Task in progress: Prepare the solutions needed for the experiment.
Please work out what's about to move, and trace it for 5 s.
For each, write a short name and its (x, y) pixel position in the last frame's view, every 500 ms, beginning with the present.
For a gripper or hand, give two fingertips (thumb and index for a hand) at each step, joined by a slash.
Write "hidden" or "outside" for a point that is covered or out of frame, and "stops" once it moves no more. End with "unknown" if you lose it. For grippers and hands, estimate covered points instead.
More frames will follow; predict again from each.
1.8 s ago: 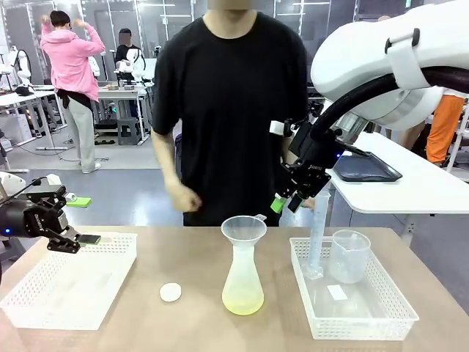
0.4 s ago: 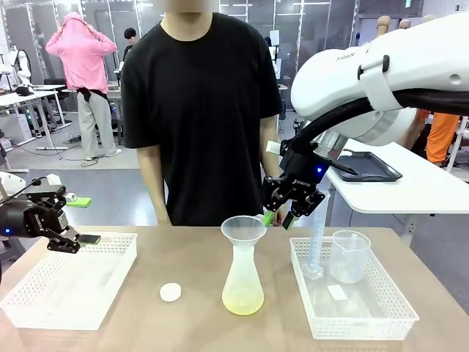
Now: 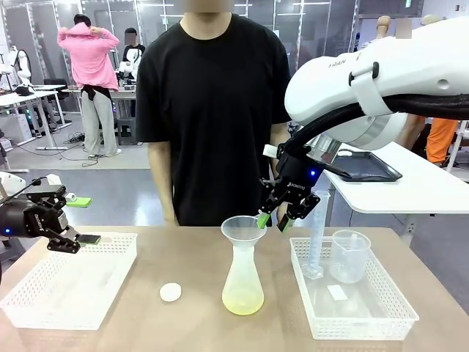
clear plastic funnel: (244, 234) (244, 234) (244, 234) (243, 234) (243, 234) (243, 234) (243, 228) (242, 213) (240, 197) (260, 193) (308, 197)
hand on the right: (278, 221)/(281, 230) (281, 221)/(285, 229) (282, 221)/(286, 229) (282, 221)/(286, 229) (282, 221)/(286, 229) (282, 221)/(286, 229) (282, 223)/(287, 230) (282, 224)/(287, 230) (281, 224)/(285, 230) (271, 222)/(276, 231) (252, 219)/(258, 231)
robot's right gripper: (280, 230)/(261, 225) (273, 232)/(253, 227) (266, 239)/(247, 234) (257, 240)/(250, 238) (255, 241)/(254, 241) (255, 241)/(254, 241) (255, 233)/(254, 233) (254, 219)/(253, 219) (254, 201)/(253, 201) (260, 197)/(259, 196) (317, 202)/(316, 201)

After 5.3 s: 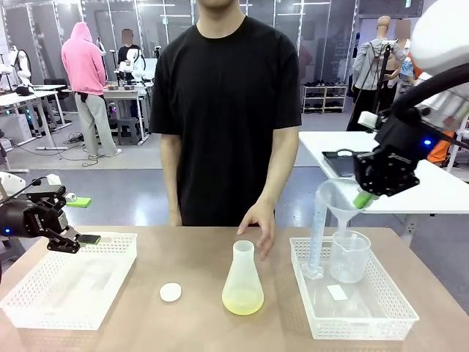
clear plastic funnel: (341, 202) (350, 203) (352, 229) (359, 267) (357, 280) (350, 280) (347, 295) stops
conical flask with yellow liquid: (243, 281) (243, 281) (243, 281) (242, 279) (237, 261) (235, 248) (237, 232) (245, 221) (247, 214) (248, 209) (245, 210)
white screw cap: (171, 292) (171, 292) (171, 292) (171, 292) (171, 292) (171, 292) (171, 292) (214, 215) (239, 178) (245, 177) (244, 178)
hand on the left: (182, 229)/(178, 238) (180, 227)/(175, 235) (180, 227)/(175, 235) (179, 227)/(175, 235) (180, 226)/(176, 234) (178, 215)/(175, 222) (184, 265)/(173, 281) (215, 208)/(216, 221) (238, 174)/(243, 184) (249, 164)/(245, 176) (249, 164)/(241, 176)
hand on the right: (239, 233)/(259, 246) (232, 247)/(256, 262) (232, 247)/(255, 261) (232, 246)/(250, 259) (235, 223)/(240, 241) (234, 214)/(234, 231) (235, 197)/(239, 211) (240, 187)/(247, 201) (240, 183)/(246, 196) (241, 179)/(247, 191) (240, 179)/(245, 191)
robot's right gripper: (358, 206)/(357, 206) (366, 207)/(365, 207) (368, 233)/(367, 232) (379, 277)/(378, 276) (376, 284)/(375, 284) (370, 283)/(365, 280) (367, 279)/(352, 272) (369, 280)/(349, 270) (369, 280)/(350, 270) (361, 267)/(343, 255) (336, 229)/(324, 211)

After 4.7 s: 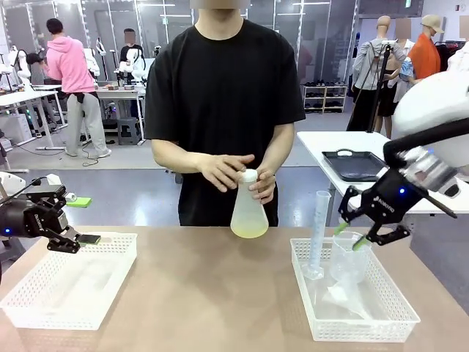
clear plastic funnel: (347, 298) (349, 297) (350, 296) (356, 290) stops
conical flask with yellow liquid: (249, 208) (243, 211) (237, 219) (216, 261) (213, 280) stops
white screw cap: (248, 175) (241, 180) (232, 188) (215, 226) (211, 247) stops
hand on the left: (254, 157)/(244, 170) (246, 168)/(238, 181) (236, 180)/(229, 193) (223, 220)/(209, 233) (218, 236)/(204, 248) (206, 212)/(202, 217) (214, 210)/(209, 214) (236, 213)/(233, 218) (276, 230)/(276, 238) (314, 257)/(316, 268) (353, 300)/(354, 312)
hand on the right: (243, 177)/(249, 188) (238, 180)/(242, 193) (237, 184)/(244, 200) (269, 207)/(271, 211) (278, 215)/(281, 218) (271, 212)/(271, 216) (267, 207)/(268, 211) (268, 203)/(269, 208) (290, 201)/(287, 207) (309, 209)/(306, 215) (323, 230)/(325, 238)
robot's left gripper: (89, 205)/(98, 239) (89, 205)/(98, 239) (89, 205)/(98, 239) (89, 205)/(98, 239) (89, 205)/(98, 239) (89, 205)/(98, 239) (97, 205)/(111, 225) (96, 227)/(112, 216) (103, 231)/(115, 214) (104, 231)/(116, 214) (134, 254)/(146, 226)
robot's right gripper: (352, 247)/(336, 232) (329, 219)/(322, 199) (331, 215)/(328, 186) (331, 219)/(330, 182) stops

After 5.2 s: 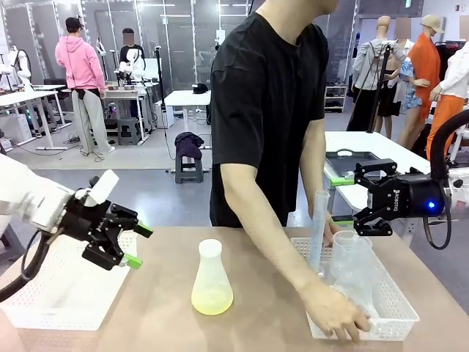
clear plastic funnel: (356, 288) (357, 205) (361, 164) (363, 152) (366, 156) stops
white perforated basket: (350, 290) (353, 210) (355, 169) (357, 158) (361, 161) (363, 163) stops
clear graduated cylinder: (317, 235) (331, 175) (332, 142) (338, 136) (344, 140) stops
clear plastic beaker: (350, 257) (354, 188) (351, 155) (356, 147) (361, 150) stops
hand on the left: (369, 317)/(369, 330) (350, 216)/(352, 238) (356, 172)/(356, 185) (364, 157)/(363, 168) (367, 159)/(366, 170) stops
hand on the right: (329, 239)/(333, 247) (337, 175)/(344, 180) (336, 145)/(342, 151) (341, 138)/(348, 143) (347, 142)/(353, 147) (347, 144)/(353, 148) stops
robot's left gripper: (140, 264)/(152, 234) (147, 270)/(158, 240) (148, 268)/(158, 238) (169, 280)/(181, 252) (181, 278)/(193, 253) (194, 276)/(206, 254) (200, 273)/(212, 252) (199, 275)/(213, 253) (202, 279)/(216, 257) (211, 279)/(223, 257) (223, 276)/(233, 254)

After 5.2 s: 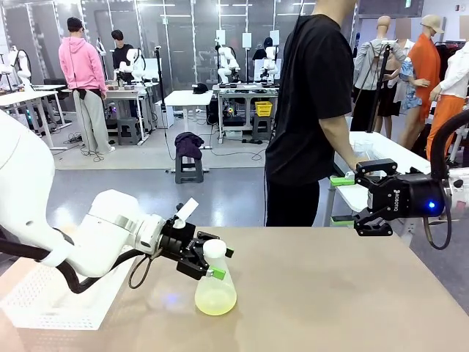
conical flask with yellow liquid: (215, 280) (216, 279) (212, 277) (187, 260) (163, 243) (113, 215) (70, 215) (68, 234) (73, 248) (80, 259) (82, 263)
white screw cap: (214, 248) (215, 246) (216, 245) (192, 227) (167, 210) (108, 181) (58, 181) (56, 202) (63, 217) (70, 228) (73, 233)
robot's left gripper: (226, 276)/(235, 254) (230, 273)/(236, 258) (235, 268)/(236, 263) (226, 259)/(229, 252) (193, 234)/(196, 228) (131, 195)/(134, 189) (80, 194)/(85, 189) (82, 216)/(86, 211) (86, 232)/(91, 226) (93, 241)/(97, 236) (95, 247)/(99, 241)

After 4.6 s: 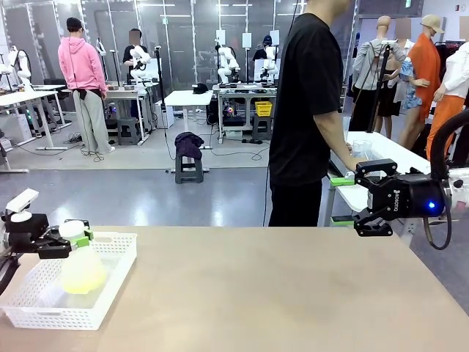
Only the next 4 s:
robot's left gripper: (94, 243)/(98, 237) (95, 247)/(99, 242) (89, 255)/(100, 240) (81, 258)/(97, 238) (81, 259)/(96, 238) (75, 258)/(90, 237) (38, 260)/(56, 240) (5, 237)/(28, 242) outside/(17, 253)

